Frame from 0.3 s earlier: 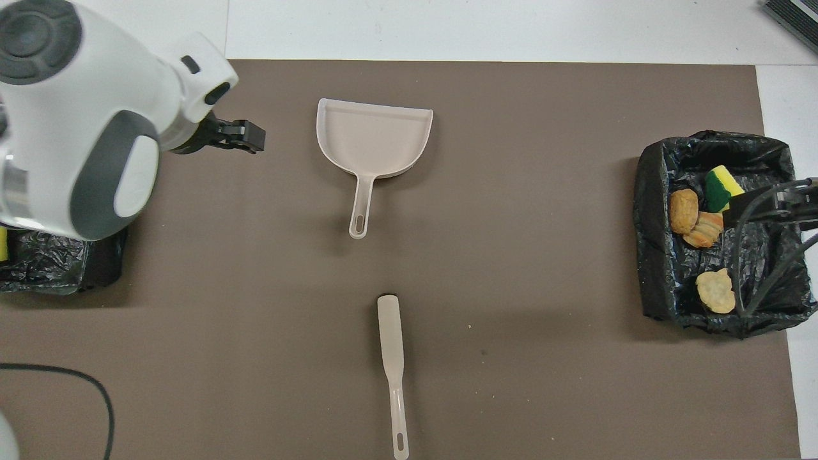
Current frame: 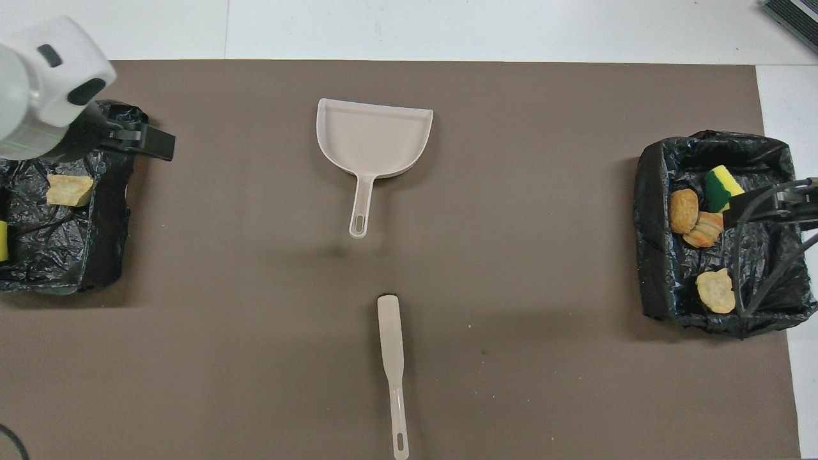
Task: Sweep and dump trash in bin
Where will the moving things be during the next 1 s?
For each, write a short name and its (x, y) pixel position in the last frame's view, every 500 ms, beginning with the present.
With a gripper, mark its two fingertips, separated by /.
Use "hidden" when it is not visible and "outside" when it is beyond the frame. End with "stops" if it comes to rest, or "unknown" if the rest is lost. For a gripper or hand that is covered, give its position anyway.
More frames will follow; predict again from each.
robot's left gripper: (164, 151)/(95, 144) (60, 191)/outside (39, 205)/outside

